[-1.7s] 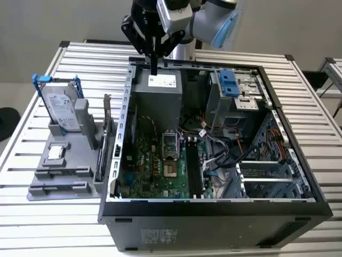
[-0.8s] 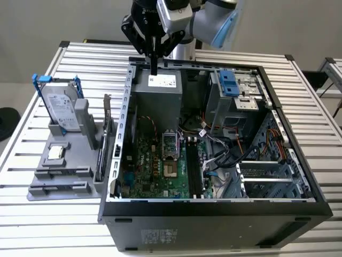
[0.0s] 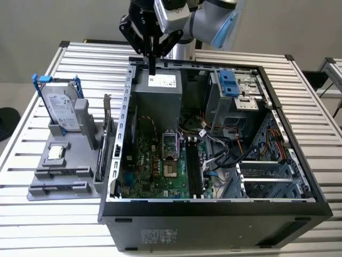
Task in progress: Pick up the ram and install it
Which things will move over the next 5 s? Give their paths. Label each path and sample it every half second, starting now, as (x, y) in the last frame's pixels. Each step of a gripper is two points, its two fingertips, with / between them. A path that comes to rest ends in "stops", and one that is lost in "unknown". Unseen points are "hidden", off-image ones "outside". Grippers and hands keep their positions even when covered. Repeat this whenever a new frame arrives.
robot gripper: (151, 75)/(154, 75) (150, 75)/(153, 75) (148, 75)/(152, 75) (147, 75)/(150, 75) (145, 75)/(148, 75) (142, 74)/(146, 74) (140, 74)/(143, 74) (138, 74)/(141, 74) (136, 74)/(139, 74) (134, 74)/(137, 74) (131, 74)/(135, 74)

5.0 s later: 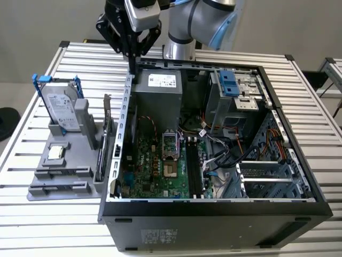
robot gripper: (131, 74)/(135, 74) (129, 74)/(132, 74) (127, 74)/(130, 74) (125, 74)/(128, 74) (123, 74)/(126, 74) (121, 74)/(124, 74) (118, 74)/(121, 74) (116, 74)/(119, 74) (114, 74)/(117, 74) (112, 73)/(115, 73) (110, 73)/(113, 73)

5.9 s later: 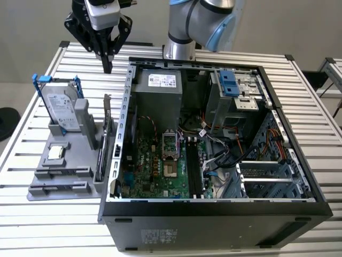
robot gripper: (106, 73)/(109, 73) (103, 73)/(106, 73) (100, 73)/(104, 73) (97, 73)/(100, 73) (94, 73)/(97, 73) (91, 73)/(95, 73) (89, 73)/(92, 73) (86, 72)/(89, 72) (83, 72)/(86, 72) (80, 72)/(83, 72) (77, 72)/(81, 72)

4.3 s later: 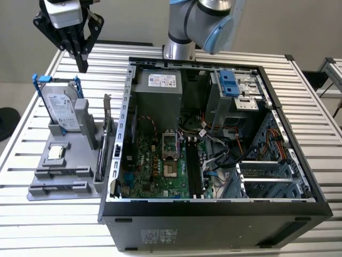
robot gripper: (81, 72)/(84, 72) (79, 72)/(82, 72) (76, 72)/(79, 72) (74, 72)/(77, 72) (72, 72)/(75, 72) (70, 72)/(73, 72) (68, 72)/(71, 72) (66, 72)/(69, 72) (64, 72)/(67, 72) (62, 72)/(65, 72) (60, 72)/(64, 72)

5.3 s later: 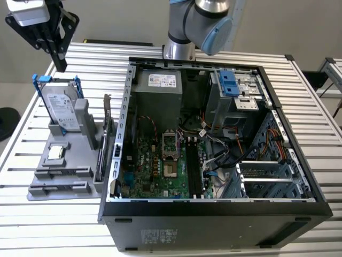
robot gripper: (59, 72)/(63, 72) (58, 71)/(61, 71) (56, 71)/(59, 71) (54, 71)/(57, 71) (52, 71)/(55, 71) (49, 71)/(52, 71) (47, 71)/(50, 71) (44, 71)/(47, 71) (42, 71)/(45, 71) (39, 71)/(43, 71) (37, 71)/(40, 71)

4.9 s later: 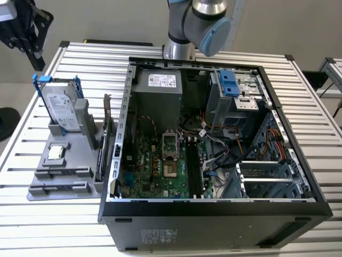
robot gripper: (37, 71)/(41, 71) (35, 70)/(38, 70) (33, 70)/(36, 70) (33, 70)/(36, 70) (33, 70)/(36, 70) (32, 71)/(35, 71) (31, 73)/(34, 73) (30, 75)/(33, 75) (29, 77)/(32, 77) (27, 79)/(31, 79) (26, 81)/(30, 81)

